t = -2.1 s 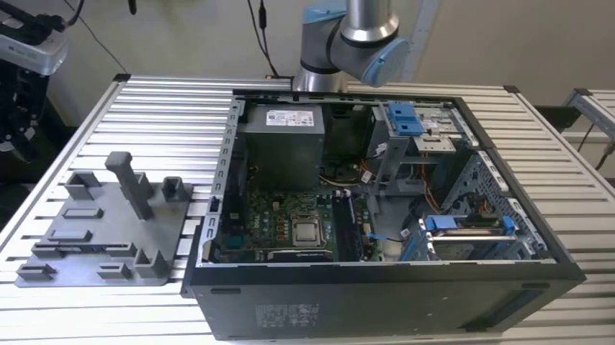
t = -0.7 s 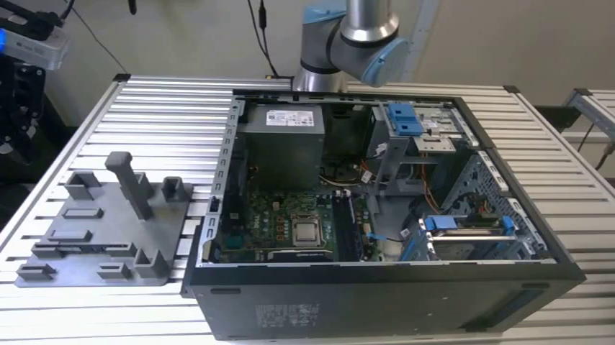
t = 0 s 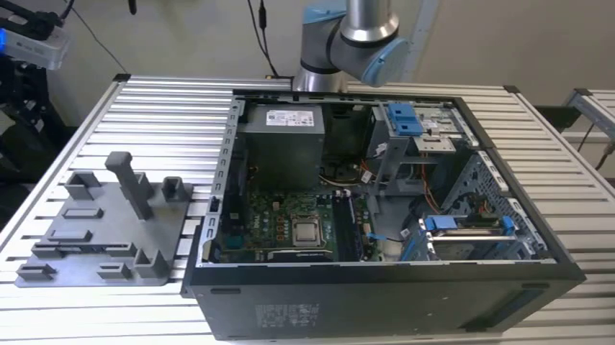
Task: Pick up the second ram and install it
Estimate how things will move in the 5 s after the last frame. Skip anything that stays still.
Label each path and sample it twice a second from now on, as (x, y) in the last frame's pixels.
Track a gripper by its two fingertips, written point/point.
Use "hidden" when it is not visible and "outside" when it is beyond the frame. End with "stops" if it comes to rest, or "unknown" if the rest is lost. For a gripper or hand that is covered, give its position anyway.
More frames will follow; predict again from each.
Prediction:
gripper: (38, 155)/(19, 170) (40, 153)/(17, 172) (41, 154)/(19, 173) (42, 156)/(21, 175) (43, 158)/(22, 177) (43, 159)/(23, 178) (44, 160)/(24, 179) (45, 161)/(25, 180) (45, 162)/(26, 181) stops

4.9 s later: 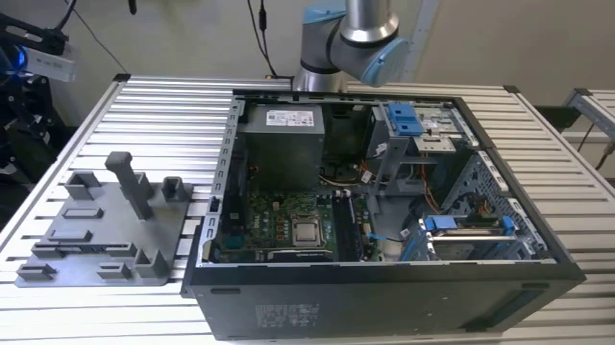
gripper: (47, 165)/(28, 184) (47, 166)/(29, 186) (48, 168)/(30, 187) (49, 169)/(32, 188) (50, 171)/(33, 190) (51, 172)/(34, 191) (52, 173)/(35, 192) (53, 175)/(37, 194) (53, 176)/(38, 195) (54, 177)/(39, 196) (56, 180)/(41, 199)

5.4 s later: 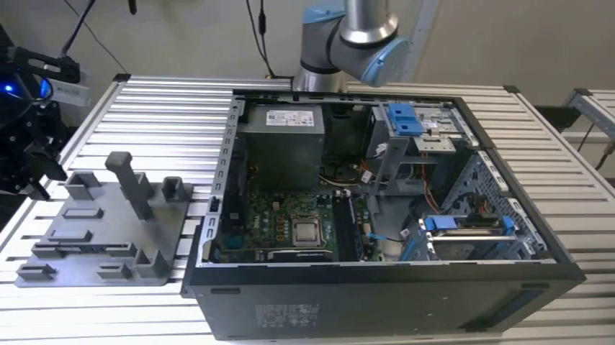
gripper: (58, 183)/(43, 202) (60, 186)/(46, 205) (61, 188)/(47, 207) (62, 189)/(48, 208) (62, 189)/(48, 208) (64, 191)/(50, 210) (66, 195)/(53, 213) (69, 198)/(56, 217) (72, 201)/(59, 220) (73, 204)/(61, 222) (75, 206)/(62, 224)

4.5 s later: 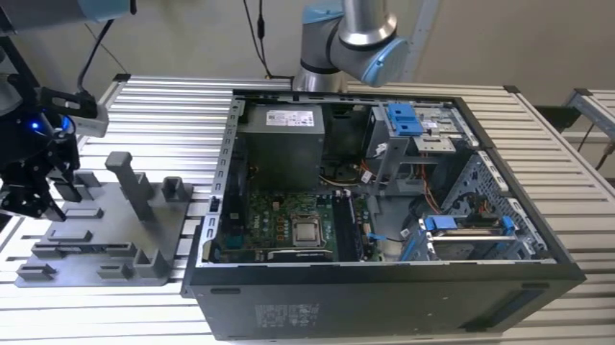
gripper: (73, 204)/(61, 222) (75, 206)/(62, 224) (75, 206)/(63, 225) (75, 206)/(63, 225) (75, 206)/(63, 225) (76, 207)/(64, 226) (80, 210)/(68, 229) (81, 215)/(69, 234) (83, 219)/(72, 238) (85, 223)/(74, 242) (86, 225)/(76, 244)

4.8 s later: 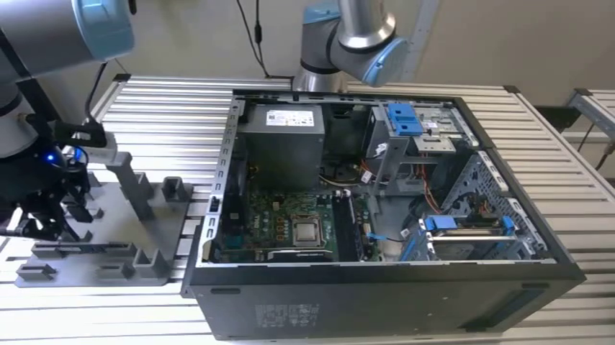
gripper: (86, 224)/(75, 243) (86, 227)/(76, 245) (87, 230)/(77, 249) (88, 234)/(78, 253) (89, 238)/(81, 257) (90, 241)/(82, 260) (90, 242)/(82, 260) (91, 240)/(81, 262) (92, 236)/(78, 265) (91, 241)/(82, 261) (89, 246)/(84, 257)

